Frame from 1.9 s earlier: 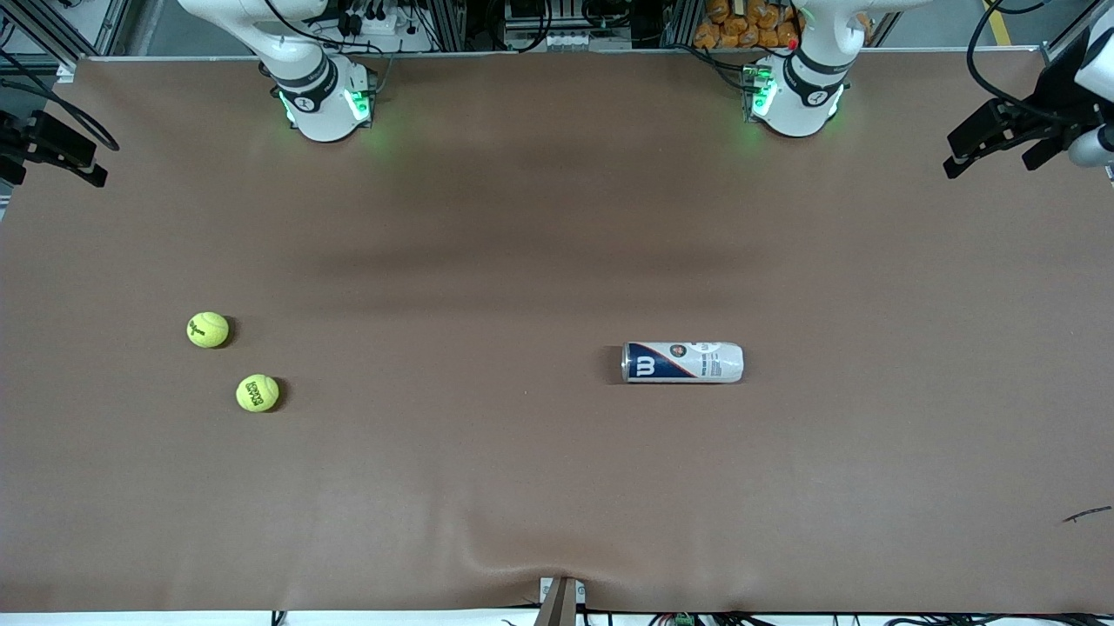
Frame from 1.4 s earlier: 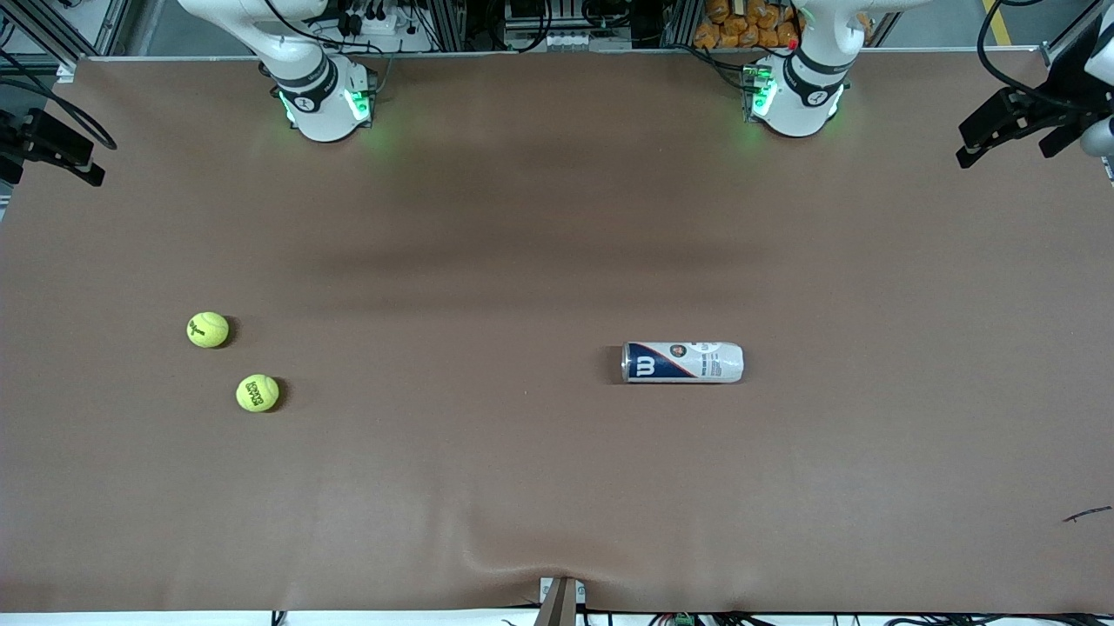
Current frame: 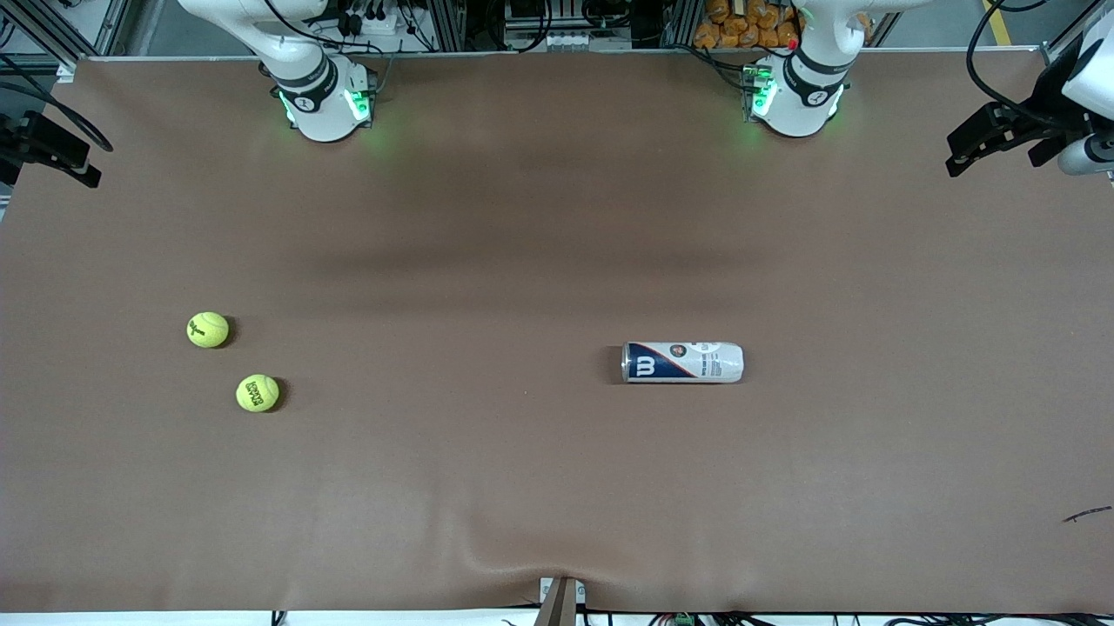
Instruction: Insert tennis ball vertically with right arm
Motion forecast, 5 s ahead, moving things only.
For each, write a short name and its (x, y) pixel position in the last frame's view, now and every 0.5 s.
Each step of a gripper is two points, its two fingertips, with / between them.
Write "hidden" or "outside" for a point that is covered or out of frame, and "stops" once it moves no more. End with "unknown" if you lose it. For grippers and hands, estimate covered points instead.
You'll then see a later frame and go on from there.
robot's left gripper: (952, 171)/(1029, 160) (951, 172)/(1027, 162) (950, 173)/(1026, 162) (942, 172)/(1018, 162) (942, 172)/(1018, 162) (940, 175)/(1016, 165) (927, 180)/(1003, 171) (826, 195)/(899, 199) (705, 215)/(767, 234) (638, 260)/(684, 292) (645, 308)/(665, 353)

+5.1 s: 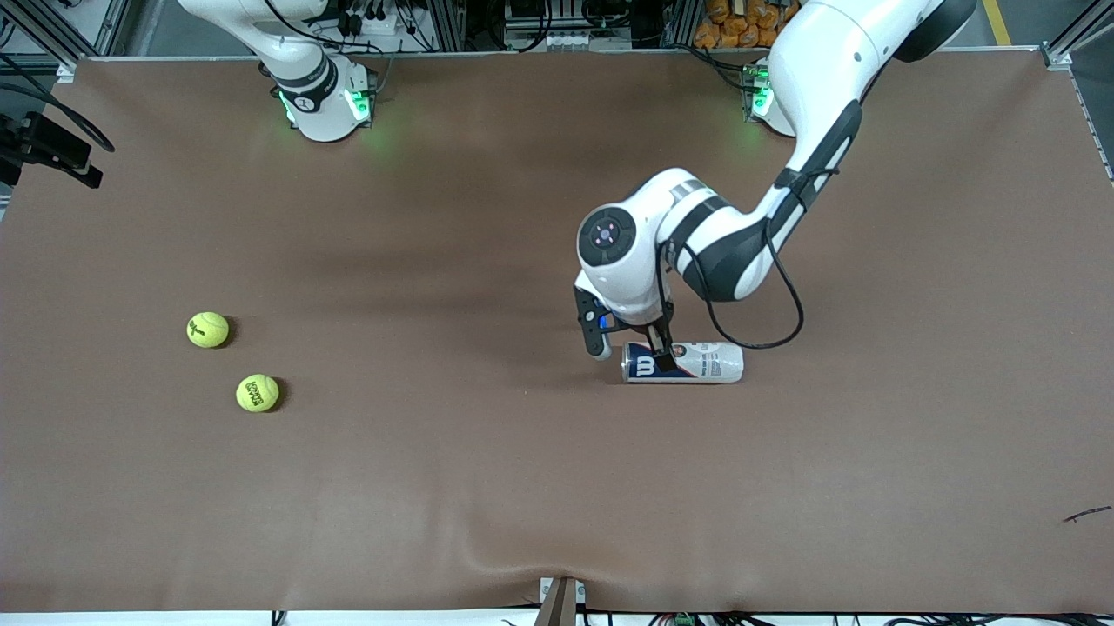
white and blue tennis ball can: (682, 362) (682, 362) (682, 362) (682, 362) (682, 361) (682, 360) (676, 358) (652, 351) (601, 334) (508, 315) (434, 295)
robot's left gripper: (654, 312)/(669, 359) (678, 317)/(686, 364) (683, 326)/(683, 372) (687, 332)/(684, 377) (685, 331)/(686, 375) (685, 333)/(688, 376) (687, 341)/(691, 376) (665, 341)/(668, 369) (604, 318)/(605, 346) (509, 306)/(517, 333) (426, 293)/(441, 322)
robot's right gripper: (21, 179)/(97, 181) (21, 179)/(97, 181) (21, 179)/(97, 181) (21, 179)/(97, 181) (21, 179)/(97, 181) (19, 179)/(96, 182) (53, 220)/(123, 223) (122, 317)/(184, 318) (180, 375)/(234, 374) (223, 394)/(271, 391) (231, 393)/(278, 389)

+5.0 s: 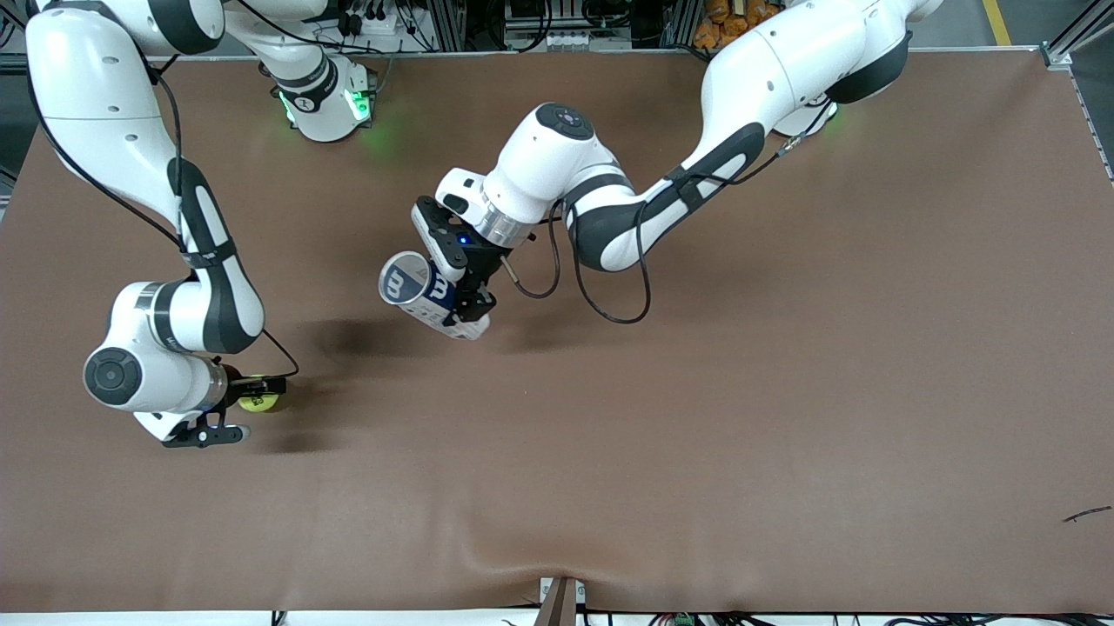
white and blue tennis ball can: (435, 296) (420, 292) (435, 307) (447, 316) stops
yellow tennis ball: (258, 393) (256, 395) (240, 381) (276, 356) (350, 323) (412, 299) (437, 302) (449, 309) hidden hidden hidden
robot's left gripper: (429, 294)/(444, 323) (411, 288)/(426, 317) (428, 305)/(444, 333) (446, 318)/(460, 344) (448, 317)/(465, 347) (449, 314)/(468, 350) (446, 308)/(464, 345) stops
robot's right gripper: (230, 392)/(278, 388) (238, 395)/(271, 391) (221, 388)/(256, 385) (235, 357)/(271, 362) (334, 313)/(369, 327) (397, 284)/(434, 298) (422, 289)/(458, 304) (421, 285)/(469, 309) (364, 301)/(413, 326) (190, 337)/(244, 348) (156, 336)/(206, 335)

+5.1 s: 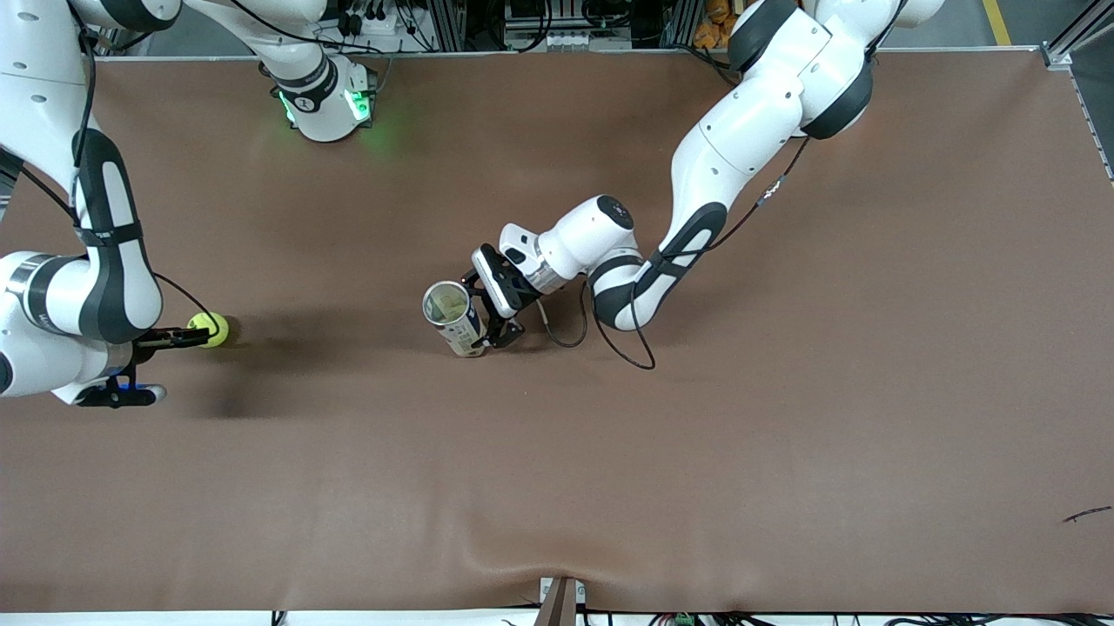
yellow tennis ball: (207, 329) (207, 329) (210, 329) (208, 330) (255, 325) (351, 310) (429, 302) (449, 308) (452, 313) (455, 319) (458, 320)
robot's right gripper: (156, 332)/(204, 332) (176, 329)/(221, 328) (192, 327)/(223, 326) (190, 330)/(220, 330) (241, 322)/(272, 331) (350, 290)/(381, 308) (422, 289)/(453, 311) (431, 296)/(461, 318) (418, 292)/(460, 325) (349, 321)/(389, 355) (222, 362)/(266, 382)

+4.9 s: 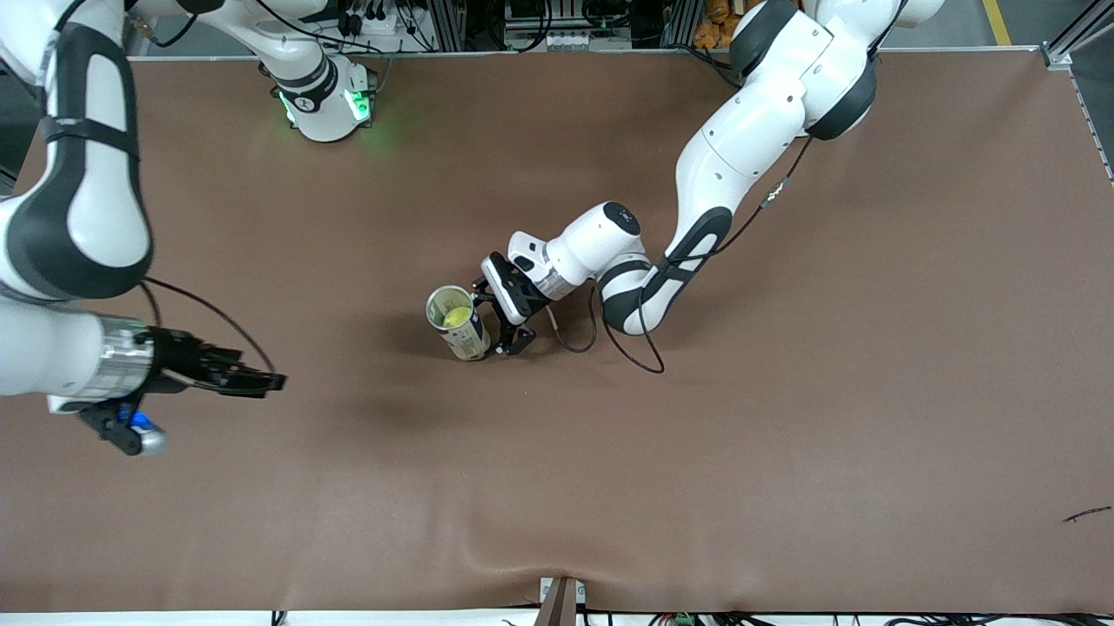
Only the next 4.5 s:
robot's left gripper: (465, 312)/(486, 352) (494, 317)/(516, 355) (528, 355)/(558, 388) (569, 388)/(610, 411) (618, 413)/(670, 427) (706, 406)/(770, 413) (843, 348)/(914, 340) (960, 248)/(1035, 234) (981, 197)/(1052, 187) (941, 189)/(1013, 183)
robot's right gripper: (240, 359)/(282, 381) (151, 351)/(207, 368) (38, 263)/(115, 265) (26, 180)/(104, 179) (42, 188)/(122, 187) (20, 184)/(105, 184) (16, 184)/(102, 183) (6, 190)/(91, 189) outside/(69, 195) outside/(78, 195)

